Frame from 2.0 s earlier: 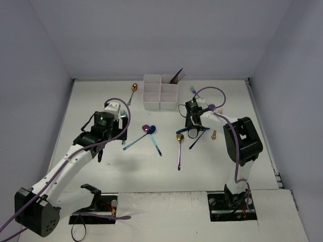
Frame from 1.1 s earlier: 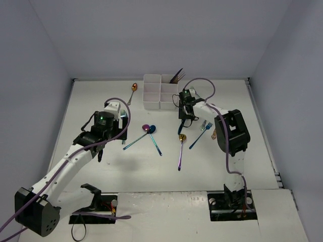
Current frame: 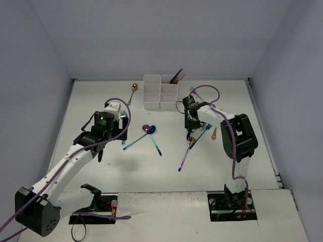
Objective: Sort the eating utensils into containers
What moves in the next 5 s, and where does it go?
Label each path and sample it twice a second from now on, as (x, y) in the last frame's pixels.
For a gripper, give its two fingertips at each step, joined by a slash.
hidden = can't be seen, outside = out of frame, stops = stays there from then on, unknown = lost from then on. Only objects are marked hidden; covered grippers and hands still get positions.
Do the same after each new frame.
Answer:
dark blue knife: (192, 124) (192, 124) (194, 124) (193, 124) (193, 123) (190, 107) (187, 66) (173, 63) (171, 64) (170, 67) (172, 76)
robot's right gripper: (189, 129)/(193, 129) (189, 129)/(194, 130) (191, 128)/(194, 129) (192, 127)/(195, 127) (192, 126)/(194, 126) (189, 112)/(191, 113) (184, 72)/(186, 73) (171, 64)/(173, 65) (168, 67)/(169, 67) (168, 70)/(170, 71) (167, 81)/(169, 81)

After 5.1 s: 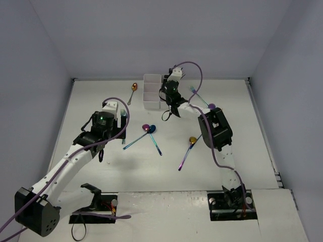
iridescent fork with green handle: (123, 127) (123, 127) (123, 127) (123, 127) (123, 127) (121, 124) (119, 119) (120, 74) (137, 68) (145, 62) (149, 67)
robot's left gripper: (104, 129)/(122, 130) (104, 132)/(123, 132) (109, 129)/(128, 129) (111, 127)/(123, 125) (117, 124)/(123, 123) (120, 123)/(123, 122) (117, 114)/(118, 113) (119, 70)/(120, 69) (136, 64)/(137, 64) (144, 56)/(145, 56) (148, 64)/(149, 64)
robot's right gripper: (165, 82)/(170, 83) (166, 74)/(180, 74) (190, 98)/(204, 98) (190, 123)/(202, 123) (188, 126)/(201, 126) (188, 127)/(201, 127) (188, 128)/(201, 128) (188, 128)/(201, 128) (188, 129)/(201, 128) (187, 130)/(200, 130) (187, 132)/(200, 131)

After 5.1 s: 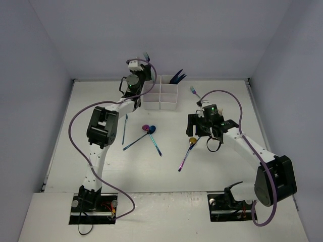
iridescent fork with green handle: (150, 68) (149, 80) (146, 82) (144, 83) (144, 83) (144, 83) (144, 83) (144, 83) (144, 83) hidden hidden
blue fork: (125, 128) (125, 128) (125, 128) (125, 128) (125, 128) (126, 116) (132, 89) (140, 65) (145, 62) hidden hidden
robot's left gripper: (149, 66)/(150, 66) (149, 81)/(154, 80) (132, 80)/(142, 78) (120, 114)/(130, 113) (121, 124)/(129, 124) (125, 122)/(126, 122) (130, 78)/(131, 77) (141, 62)/(143, 62) (143, 56)/(145, 56) (149, 70)/(152, 70) (142, 75)/(153, 74)
robot's right gripper: (187, 132)/(200, 131) (187, 133)/(200, 132) (188, 132)/(200, 131) (188, 133)/(200, 132) (188, 134)/(201, 133) (189, 134)/(204, 133) (192, 131)/(209, 131) (196, 130)/(215, 130) (198, 130)/(217, 130) (199, 130)/(217, 130) (203, 129)/(222, 132)

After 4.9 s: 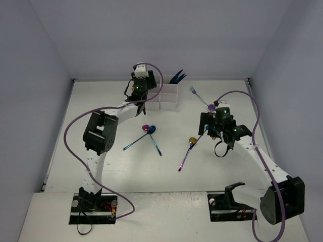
ornate gold fork: (217, 124) (217, 124) (217, 124) (218, 123) (215, 118) (188, 113) (178, 118) (172, 109) (151, 80) (149, 73) hidden
robot's left gripper: (144, 77)/(153, 76) (137, 78)/(152, 79) (129, 124)/(142, 127) (126, 127)/(140, 130) (137, 114)/(150, 116) (156, 101)/(168, 104) (169, 103)/(176, 106) (172, 99)/(173, 100) (146, 72)/(148, 72) (139, 60)/(141, 60) (138, 68)/(145, 68)
robot's right gripper: (200, 130)/(219, 131) (214, 124)/(230, 132) (215, 119)/(224, 124) (219, 122)/(220, 122) (221, 111)/(222, 111) (185, 109)/(186, 108) (175, 114)/(176, 114) (170, 116)/(179, 111) (189, 110)/(208, 109) (190, 115)/(208, 115) (195, 114)/(213, 117)

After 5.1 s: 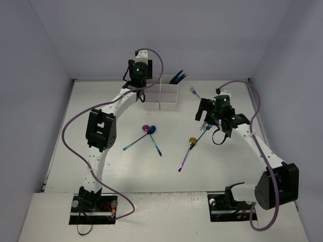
blue fork: (201, 135) (201, 135) (201, 135) (205, 136) (200, 129) (186, 122) (176, 122) (168, 108) (149, 75) (145, 68) (146, 75)
robot's left gripper: (136, 69)/(146, 69) (125, 68)/(143, 69) (122, 119)/(138, 121) (123, 121)/(139, 123) (136, 110)/(151, 113) (159, 100)/(173, 104) (171, 101)/(176, 102) (168, 92)/(169, 93) (135, 57)/(136, 57) (137, 56)/(139, 56) (136, 65)/(147, 65)
robot's right gripper: (196, 115)/(214, 120) (198, 127)/(211, 133) (200, 130)/(205, 133) (205, 133)/(206, 133) (209, 124)/(210, 124) (182, 114)/(183, 114) (174, 118)/(174, 117) (167, 116)/(183, 109) (184, 107)/(202, 104) (185, 113)/(202, 110) (186, 106)/(205, 103)

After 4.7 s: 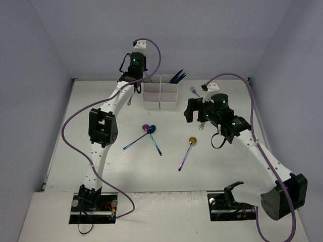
blue fork: (145, 72) (148, 79) (148, 80) (148, 80) (148, 80) (148, 80) (148, 80) hidden (148, 80) (148, 80) hidden
iridescent fork with purple head: (201, 99) (201, 99) (201, 99) (201, 99) (199, 99) (193, 102) (195, 100) (190, 109) (188, 112) (186, 111) (165, 92)
robot's left gripper: (139, 62)/(141, 62) (134, 64)/(147, 65) (119, 90)/(134, 91) (112, 119)/(127, 120) (111, 123)/(126, 123) (110, 123)/(125, 123) (122, 106)/(137, 107) (155, 92)/(170, 95) (173, 93)/(182, 96) (181, 94)/(183, 95) (144, 68)/(145, 68)
robot's right gripper: (185, 113)/(203, 110) (195, 94)/(213, 93) (203, 94)/(212, 93) (198, 101)/(205, 99) (197, 98)/(198, 98) (192, 100)/(193, 100) (198, 92)/(199, 92) (187, 107)/(188, 106) (185, 110)/(186, 110) (182, 112)/(188, 108) (185, 108)/(203, 102)

